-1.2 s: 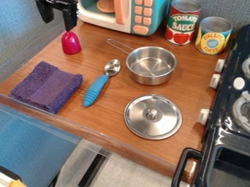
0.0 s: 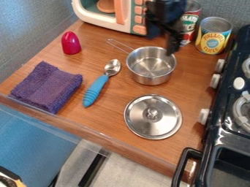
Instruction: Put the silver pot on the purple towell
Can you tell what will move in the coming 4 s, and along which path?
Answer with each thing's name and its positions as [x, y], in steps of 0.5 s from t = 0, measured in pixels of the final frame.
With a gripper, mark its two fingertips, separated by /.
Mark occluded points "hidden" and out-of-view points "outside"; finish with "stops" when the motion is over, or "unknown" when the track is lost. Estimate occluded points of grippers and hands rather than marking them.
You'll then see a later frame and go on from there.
silver pot: [151, 65] [151, 65] [151, 65] [153, 63] [150, 49] [108, 39] [78, 52] [55, 67] [41, 76]
black robot gripper: [151, 38]/[169, 55] [161, 60]/[179, 78] [161, 73]/[175, 85] [165, 73]/[172, 80] [165, 61]/[169, 65] [129, 51]/[134, 56] [98, 63]/[103, 67] [73, 76]/[79, 81] [59, 84]/[64, 89]

